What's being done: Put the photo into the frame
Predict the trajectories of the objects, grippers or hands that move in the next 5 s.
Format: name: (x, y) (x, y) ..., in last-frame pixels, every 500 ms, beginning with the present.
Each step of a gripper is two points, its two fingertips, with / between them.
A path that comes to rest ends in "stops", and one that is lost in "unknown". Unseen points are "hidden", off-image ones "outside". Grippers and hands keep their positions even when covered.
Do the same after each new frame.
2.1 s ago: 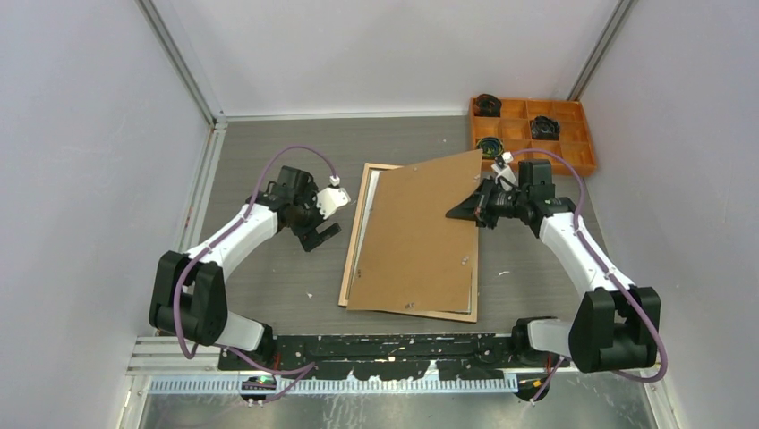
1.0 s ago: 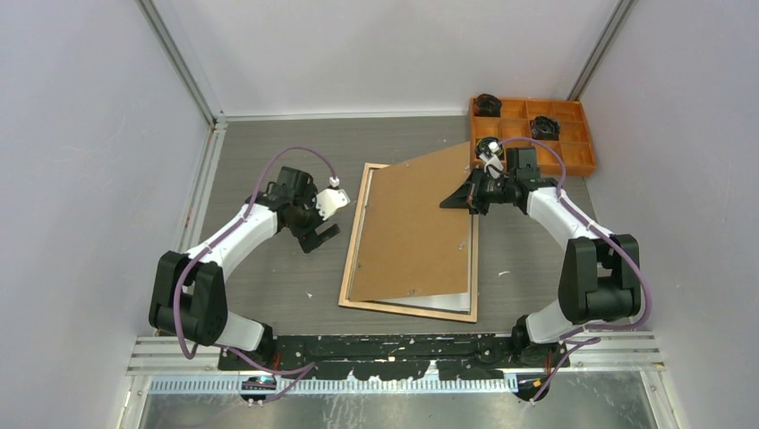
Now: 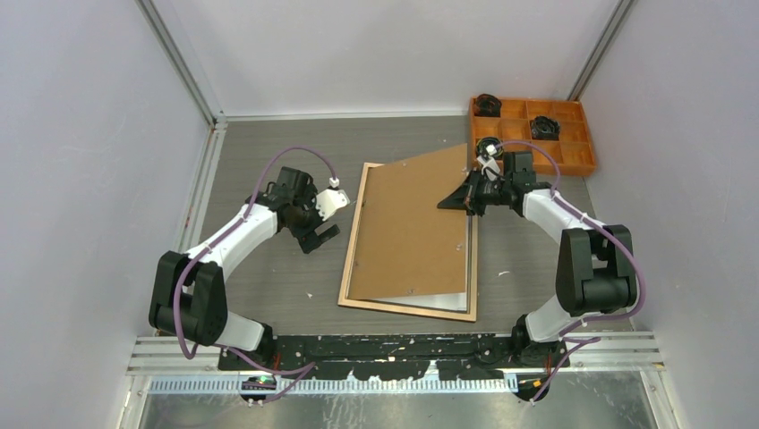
brown backing board: (414, 225) (408, 229) (397, 236) (395, 239) stops
wooden picture frame: (414, 241) (408, 240) (397, 242) stops
white photo sheet: (414, 239) (408, 239) (397, 241) (394, 242) hidden hidden hidden hidden hidden hidden hidden
robot's left gripper: (303, 217)/(319, 245) (303, 217)/(319, 245) (297, 215)/(314, 242) (293, 215)/(310, 243) (293, 217)/(310, 245) (300, 224)/(315, 250) (305, 233)/(319, 257) (309, 236)/(322, 259) stops
robot's right gripper: (440, 207)/(440, 207) (435, 211)/(437, 213) (417, 218)/(430, 226) (416, 222)/(446, 230) (426, 221)/(459, 227) (406, 219)/(427, 226) (345, 263)/(360, 266) (333, 265)/(345, 267) (329, 269)/(339, 270) (327, 268)/(336, 269) (324, 267)/(333, 268)

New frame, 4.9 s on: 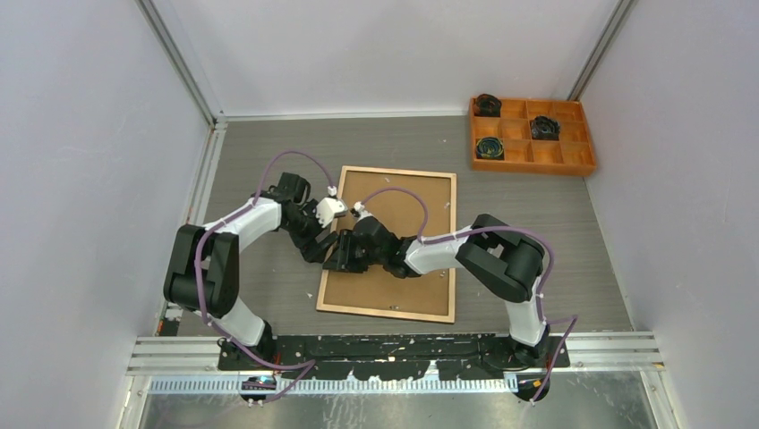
robot's left gripper: (311, 238)/(324, 260) (311, 238)/(324, 260) (311, 238)/(324, 260) (311, 238)/(324, 260) (310, 209)/(325, 228) (320, 214)/(331, 224) (321, 216)/(331, 225) (321, 218)/(330, 227) (321, 218)/(330, 227) (318, 218)/(328, 228) (308, 231)/(319, 246)
robot's right gripper: (324, 267)/(333, 268) (329, 267)/(339, 268) (325, 271)/(336, 272) (322, 269)/(331, 269) (343, 247)/(354, 248) (357, 214)/(367, 219) (340, 210)/(348, 214) (337, 208)/(344, 212) (335, 206)/(342, 210) (333, 205)/(343, 210) (394, 170)/(414, 185)

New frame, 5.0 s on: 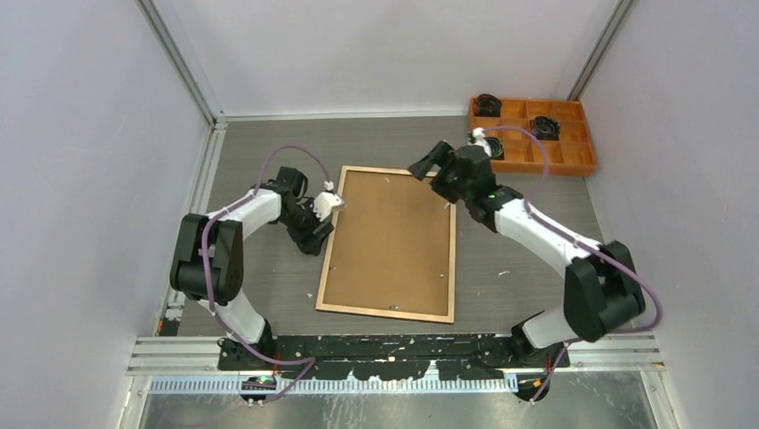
brown backing board: (393, 243) (393, 243) (388, 237) (377, 235) (379, 239) (379, 239) (379, 239) (384, 243) (380, 245) (381, 245) (388, 244)
wooden picture frame: (393, 243) (393, 243) (388, 237) (377, 235) (379, 239) (379, 239) (379, 239) (384, 243) (380, 245) (381, 245) (388, 244)
robot's left gripper: (309, 236)/(319, 252) (309, 243)/(318, 261) (323, 257)/(328, 277) (329, 285)/(333, 313) (328, 237)/(333, 268) (277, 173)/(297, 190) (278, 191)/(298, 208) (281, 216)/(296, 237) (294, 234)/(306, 255) (275, 229)/(287, 243) (288, 242)/(298, 258)
robot's right gripper: (408, 170)/(430, 186) (443, 203)/(468, 218) (414, 181)/(436, 195) (367, 168)/(393, 177) (405, 170)/(434, 181) (444, 241)/(471, 258) (434, 257)/(461, 274) (442, 235)/(468, 253) (445, 206)/(472, 224) (448, 213)/(474, 231) (446, 215)/(470, 236)

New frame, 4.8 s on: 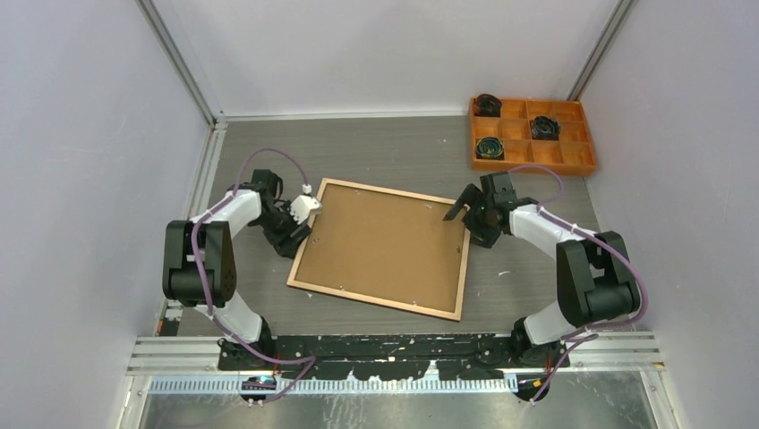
robot's left gripper: (285, 240)/(296, 256) (296, 246)/(306, 264) (304, 234)/(310, 240) (310, 238)/(312, 240) stops
robot's right gripper: (444, 220)/(469, 240) (455, 205)/(480, 225) (403, 208)/(426, 222) (329, 224)/(346, 235) (312, 233)/(329, 243) (309, 235)/(325, 246) (307, 235)/(322, 244) stops

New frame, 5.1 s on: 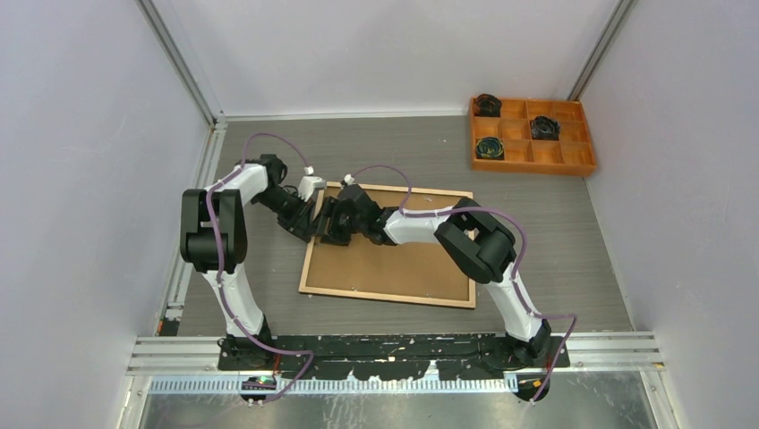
brown backing board: (393, 242) (393, 242) (393, 242) (393, 242) (393, 242) (393, 242) (391, 237) (388, 230) (384, 222) stops
wooden picture frame: (393, 242) (393, 242) (393, 242) (393, 242) (393, 242) (393, 242) (391, 237) (388, 230) (384, 222) stops
robot's left gripper: (310, 239)/(311, 240) (310, 239)/(311, 240) (310, 239)/(311, 240) (309, 239)/(310, 240) (309, 239)/(310, 240) (309, 240)/(310, 241) (296, 239)/(300, 243) (302, 257)/(306, 263) (313, 277)/(316, 286) (325, 265)/(331, 291) (272, 188)/(292, 202)
robot's right gripper: (306, 235)/(321, 241) (306, 236)/(318, 242) (306, 236)/(318, 243) (313, 231)/(323, 238) (314, 229)/(324, 236) (361, 192)/(379, 207) (453, 187)/(477, 209) (452, 215)/(477, 235) (421, 163)/(443, 181) (409, 156)/(437, 168) (428, 187)/(456, 202)

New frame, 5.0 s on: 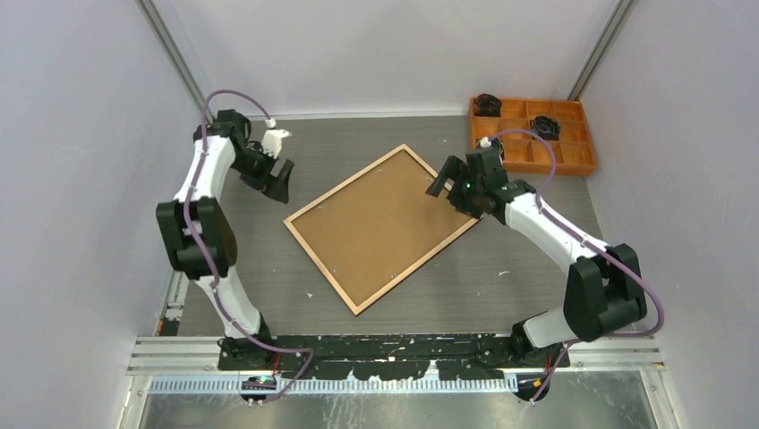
brown backing board: (382, 223) (382, 223) (384, 225) (394, 238) (397, 241) (397, 240) (390, 235) stops
wooden picture frame: (382, 223) (382, 223) (384, 225) (394, 238) (397, 241) (397, 240) (390, 235) stops
robot's left gripper: (269, 189)/(289, 201) (272, 206)/(290, 211) (292, 222)/(300, 226) (304, 261)/(310, 266) (299, 237)/(305, 241) (304, 244)/(309, 247) (304, 256)/(309, 259) stops
robot's right gripper: (428, 192)/(456, 208) (421, 226)/(445, 245) (417, 219)/(439, 239) (427, 219)/(450, 238) (459, 220)/(484, 241) (453, 235)/(475, 257) (438, 207)/(458, 228) (429, 208)/(452, 225) (341, 237)/(364, 246) (313, 243)/(333, 252) (308, 241)/(326, 251)

